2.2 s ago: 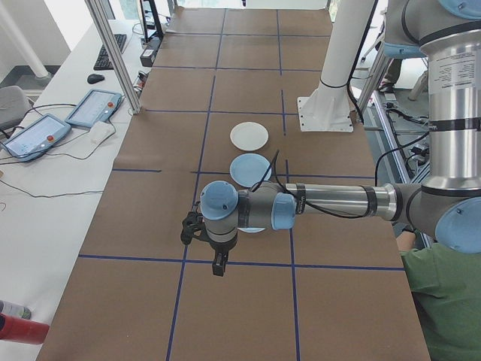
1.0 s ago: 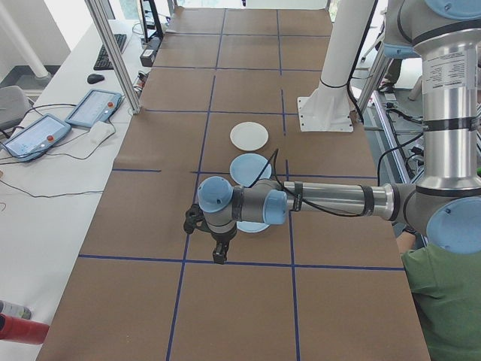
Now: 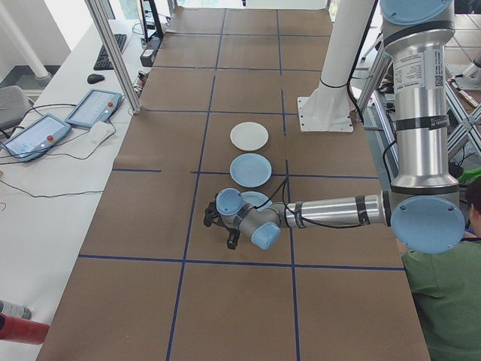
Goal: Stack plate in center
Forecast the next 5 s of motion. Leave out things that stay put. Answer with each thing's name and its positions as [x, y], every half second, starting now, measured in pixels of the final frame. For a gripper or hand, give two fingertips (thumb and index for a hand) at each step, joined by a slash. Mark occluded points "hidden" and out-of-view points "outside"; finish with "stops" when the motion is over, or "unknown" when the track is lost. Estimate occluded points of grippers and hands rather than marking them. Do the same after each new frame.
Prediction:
light blue plate: [252, 211] [250, 210] [248, 208] [244, 203] [234, 188] [242, 175] [249, 166] [250, 168] stops
robot gripper: [231, 249]/[233, 246] [232, 245]/[235, 243] [233, 241]/[236, 240] [232, 235]/[236, 235] [227, 221]/[231, 222] [234, 202]/[238, 202] [241, 188]/[245, 188] [242, 185]/[246, 185] [241, 172]/[245, 172] [241, 159]/[244, 159] [244, 154]/[248, 154]

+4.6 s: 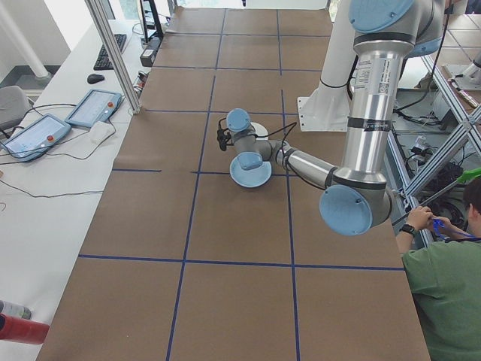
white plate: [249, 136] [249, 136] [249, 136] [250, 136] [253, 134] [256, 134] [254, 147] [252, 158] [252, 162] [251, 166] [251, 169]
robot gripper: [240, 156]/[244, 156] [245, 153]/[249, 153] [250, 150]/[254, 150] [253, 148]/[257, 148] [252, 147]/[256, 147] [252, 147]/[255, 147] [250, 162]/[254, 162] [248, 175]/[252, 175] [246, 180]/[250, 180] [244, 185]/[248, 185] [242, 189]/[246, 189]
human hand on the left: [434, 218]/[432, 211] [435, 218]/[433, 212] [435, 218]/[433, 212] [435, 218]/[434, 212] [436, 217]/[435, 211] [436, 216]/[437, 210] [439, 215]/[439, 208] [441, 214]/[441, 206] stops
human hand on the right: [438, 224]/[434, 217] [438, 223]/[433, 217] [437, 222]/[433, 216] [437, 221]/[433, 215] [437, 219]/[432, 212] [437, 217]/[432, 210] [438, 216]/[433, 208] [439, 215]/[435, 206] [441, 215]/[435, 207] stops

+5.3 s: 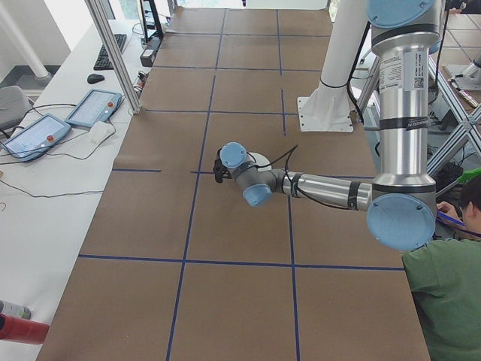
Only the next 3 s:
robot gripper: [241, 190]/[245, 190] [223, 217]/[226, 216] [207, 244]/[209, 241] [214, 265]/[215, 261] [218, 276]/[219, 272] stops

